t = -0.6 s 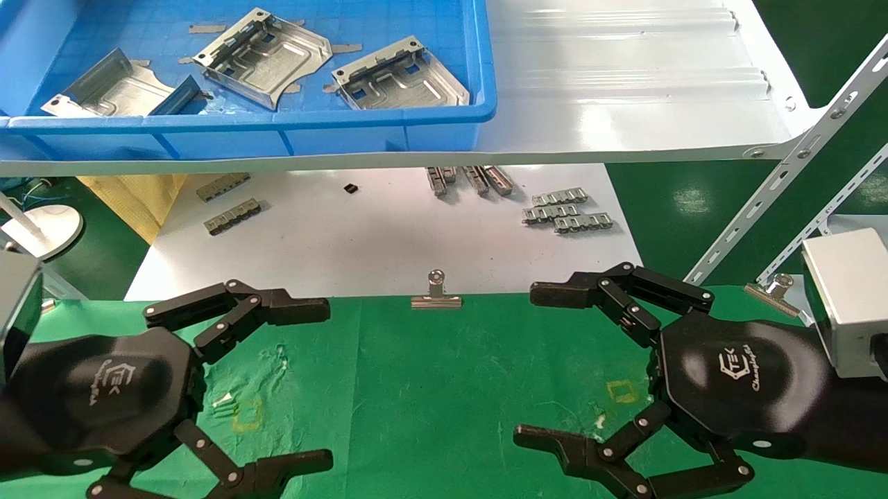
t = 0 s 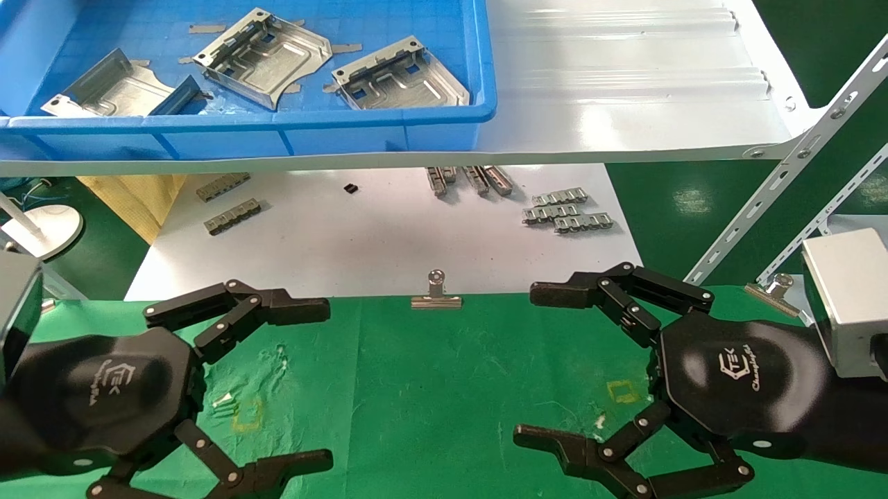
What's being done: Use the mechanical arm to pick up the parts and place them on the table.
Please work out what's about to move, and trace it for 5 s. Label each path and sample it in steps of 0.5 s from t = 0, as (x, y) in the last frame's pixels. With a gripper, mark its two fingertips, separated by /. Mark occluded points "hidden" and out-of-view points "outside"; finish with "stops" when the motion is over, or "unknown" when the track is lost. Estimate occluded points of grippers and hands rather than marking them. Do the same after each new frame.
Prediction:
stamped metal bracket plate: (264, 58) (264, 58) (264, 58) (264, 58) (264, 58) (264, 58) (264, 57) (264, 55) (280, 56) (280, 164) (275, 299)
robot's left gripper: (334, 457)/(332, 330) (334, 457)/(332, 330) (334, 457)/(332, 330) (344, 383)/(333, 272) (349, 39)/outside (308, 17)/outside (279, 56)/(233, 26) (265, 55)/(232, 33) (268, 34)/(254, 24) outside (301, 127)/(299, 115)
robot's right gripper: (593, 417)/(591, 298) (586, 408)/(586, 303) (573, 382)/(573, 320) (567, 358)/(567, 339) (566, 352)/(567, 346) (566, 352)/(567, 346) (566, 354)/(567, 344) (569, 370)/(570, 329) (581, 399)/(581, 308) (591, 415)/(590, 299) (593, 417)/(591, 298)

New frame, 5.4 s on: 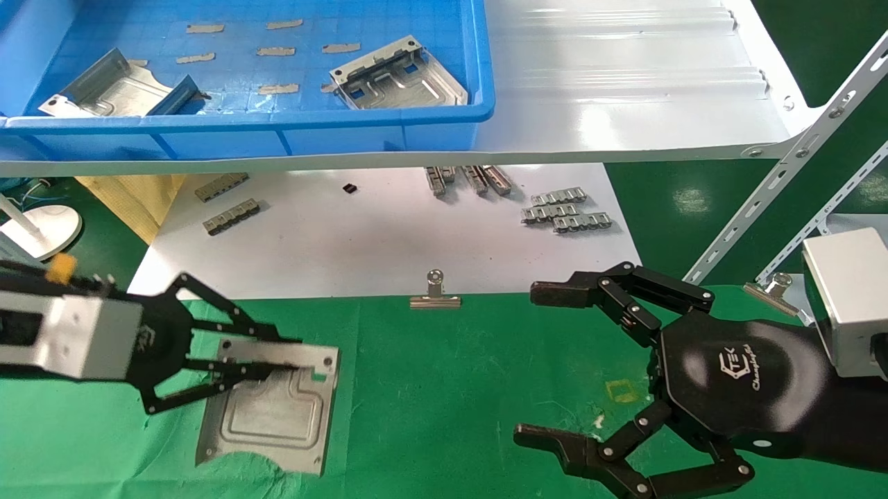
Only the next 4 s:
stamped metal bracket plate: (271, 406) (242, 426) (239, 413) stops
robot's left gripper: (274, 333)/(275, 322) (251, 388)/(253, 378) (253, 380)/(255, 367) (258, 365)/(255, 333) (265, 374)/(259, 317) (292, 374)/(282, 302) (313, 379)/(303, 296) (327, 407)/(319, 306) (334, 463)/(332, 333)

